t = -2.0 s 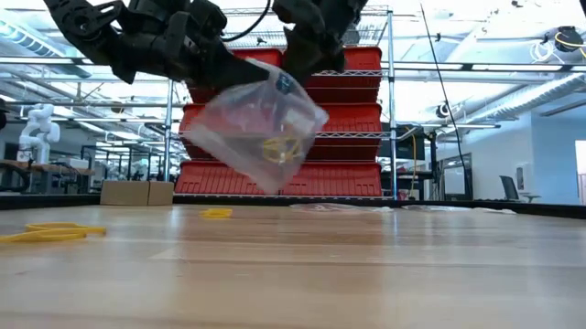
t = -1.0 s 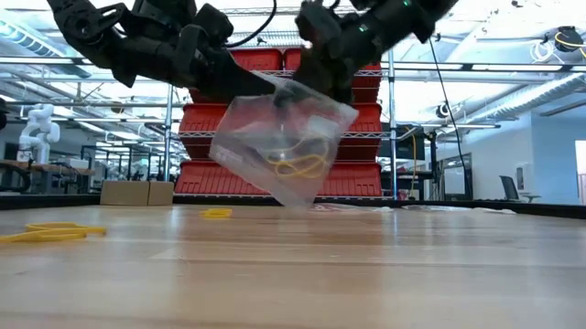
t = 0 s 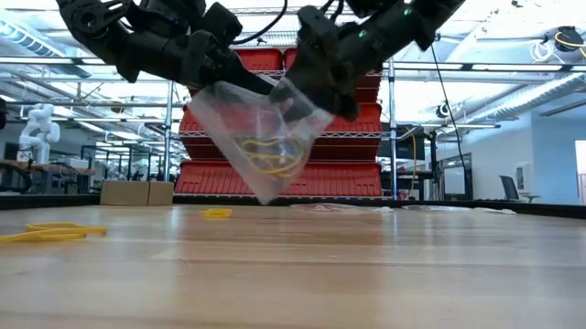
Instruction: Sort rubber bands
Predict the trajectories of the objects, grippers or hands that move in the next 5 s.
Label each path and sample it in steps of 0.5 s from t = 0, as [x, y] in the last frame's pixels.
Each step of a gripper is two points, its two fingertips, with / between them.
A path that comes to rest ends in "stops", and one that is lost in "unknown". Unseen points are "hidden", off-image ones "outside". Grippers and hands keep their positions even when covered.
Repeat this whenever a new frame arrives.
clear plastic zip bag: [261, 135] [253, 142] [229, 137] [211, 129] [203, 126] [210, 125] [221, 122] [225, 111] stops
yellow rubber band: [273, 157] [270, 163] [250, 156] hidden hidden [233, 149] [243, 137] [247, 127] stops
yellow rubber band: [216, 213] [216, 213] [216, 213] [216, 213] [216, 212] [235, 187] [245, 79] [255, 51] [254, 45] [255, 39] [256, 34]
robot's left gripper: [280, 97]/[280, 97] [257, 105]/[257, 105] [226, 95]/[226, 95] [206, 90]/[206, 90] [204, 92]/[204, 92] [207, 89]/[207, 89] [210, 81]/[210, 81] [209, 68]/[209, 68] [208, 66]/[208, 66] stops
robot's right gripper: [268, 99]/[280, 118] [303, 59]/[311, 76] [264, 124]/[278, 135] [201, 191]/[223, 192] [209, 229]/[212, 228] [226, 165]/[226, 165] [239, 67]/[239, 67] [252, 25]/[252, 25] [253, 14]/[253, 14] [253, 12]/[253, 12] [254, 6]/[254, 6]

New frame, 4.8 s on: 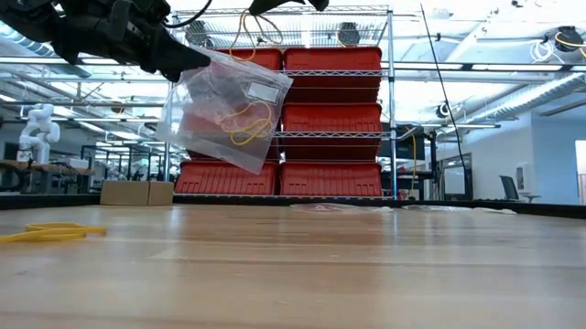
yellow rubber band: [255, 36] [257, 33] [259, 29] [256, 32] [252, 36] [252, 35] [253, 35] [253, 47] [254, 59] [256, 70] [253, 93]
robot's right gripper: [252, 11]/[252, 11] outside outside [249, 15]/[249, 15] [248, 13]/[248, 13] [247, 9]/[247, 9] [248, 9]/[248, 9] [253, 23]/[253, 23] [247, 34]/[247, 34] [244, 47]/[244, 47] [239, 58]/[239, 58]

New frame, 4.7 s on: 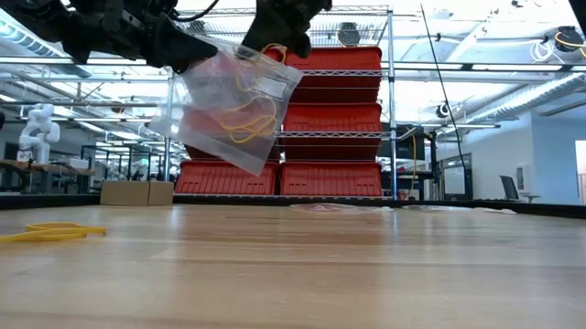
clear plastic zip bag: [227, 105] [229, 114] [231, 123] [233, 133] [214, 131] [210, 115] stops
yellow rubber band: [247, 121] [245, 136] [242, 150] [240, 165] [231, 161] [228, 149] [227, 151] stops
yellow rubber band: [258, 75] [250, 105] [241, 136] [233, 166] [223, 164] [221, 153] [221, 154] [221, 154] [221, 154] [218, 155] [214, 155]
yellow rubber band: [51, 232] [51, 232] [51, 232] [51, 232] [51, 232] [51, 232] [49, 233] [48, 230] [79, 222] [161, 168] [202, 31]
robot's left gripper: [215, 54]/[215, 54] [219, 58]/[219, 58] [222, 60]/[222, 60] [222, 83]/[222, 83] [206, 83]/[206, 83] [194, 71]/[194, 71] [192, 71]/[192, 71] [192, 71]/[192, 71] [191, 71]/[191, 71] [191, 71]/[191, 71] [192, 75]/[192, 75]
robot's right gripper: [240, 56]/[240, 56] [233, 67]/[234, 69] [235, 58]/[243, 69] [278, 50]/[281, 58] [216, 110]/[217, 112] [125, 146]/[139, 158] [36, 225]/[89, 222] [62, 255]/[93, 246] [114, 260]/[116, 259] [160, 160]/[160, 160] [204, 23]/[204, 23]

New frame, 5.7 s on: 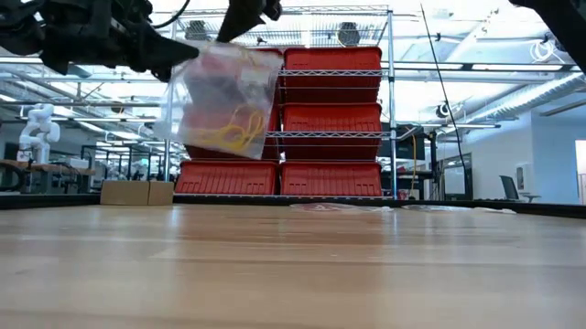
clear plastic zip bag: [221, 101] [209, 107] [194, 111] [195, 112] [196, 113] [199, 119] [205, 128] [214, 132] [223, 136] stops
yellow rubber band: [233, 131] [218, 139] [198, 144] [201, 147] [203, 149] [209, 157] [219, 165] [228, 170] [236, 175] stops
yellow rubber band: [226, 137] [209, 141] [186, 142] [190, 145] [193, 148] [202, 157] [211, 165] [218, 171] [226, 177] stops
yellow rubber band: [229, 60] [231, 81] [233, 100] [236, 98] [238, 96] [247, 102] [256, 107] [265, 118] [274, 129] stops
robot's left gripper: [197, 52]/[197, 52] [201, 65]/[201, 65] [201, 66]/[201, 66] [200, 65]/[200, 65] [200, 65]/[200, 65] [201, 68]/[201, 68] [213, 81]/[213, 81] [215, 85]/[215, 85] stops
robot's right gripper: [221, 43]/[221, 43] [227, 56]/[227, 56] [228, 74]/[228, 74] [211, 65]/[211, 65] [217, 74]/[217, 74] [209, 86]/[209, 87] [216, 85]/[221, 94] [233, 64]/[238, 74] [300, 74]/[300, 75] [315, 65]/[315, 65] [321, 110]/[321, 110]

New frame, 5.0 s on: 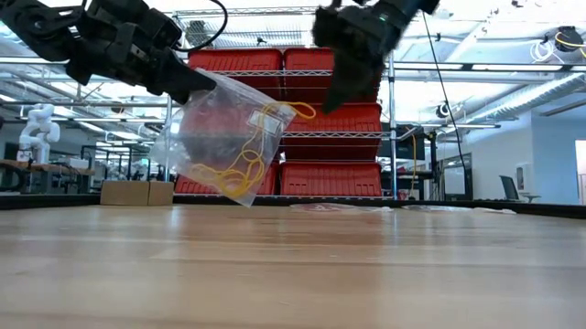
yellow rubber band: [274, 130] [275, 128] [276, 127] [272, 128] [265, 127] [265, 129] stops
robot's right gripper: [321, 110]/[321, 110] [325, 116]/[325, 116] [316, 112]/[316, 112] [302, 129]/[302, 129] [284, 93]/[284, 93] [297, 88]/[298, 89] [289, 103]/[294, 109] [287, 105]/[287, 106] [290, 84]/[290, 84] [285, 90]/[293, 91] [295, 108]/[298, 105]

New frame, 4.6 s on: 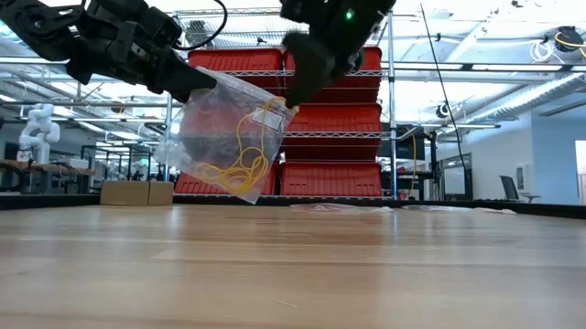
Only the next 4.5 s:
yellow rubber band: [265, 131] [262, 131] [270, 127] [259, 118] [246, 117] [240, 121] [237, 126] [234, 133] [239, 148] [244, 163]
robot's right gripper: [287, 101]/[295, 100] [296, 107]/[297, 107] [306, 102]/[306, 102] [274, 72]/[274, 72] [248, 63]/[248, 63] [245, 85]/[245, 85] [245, 90]/[250, 93] [231, 70]/[239, 81] [241, 62]/[248, 72] [312, 84]/[314, 88]

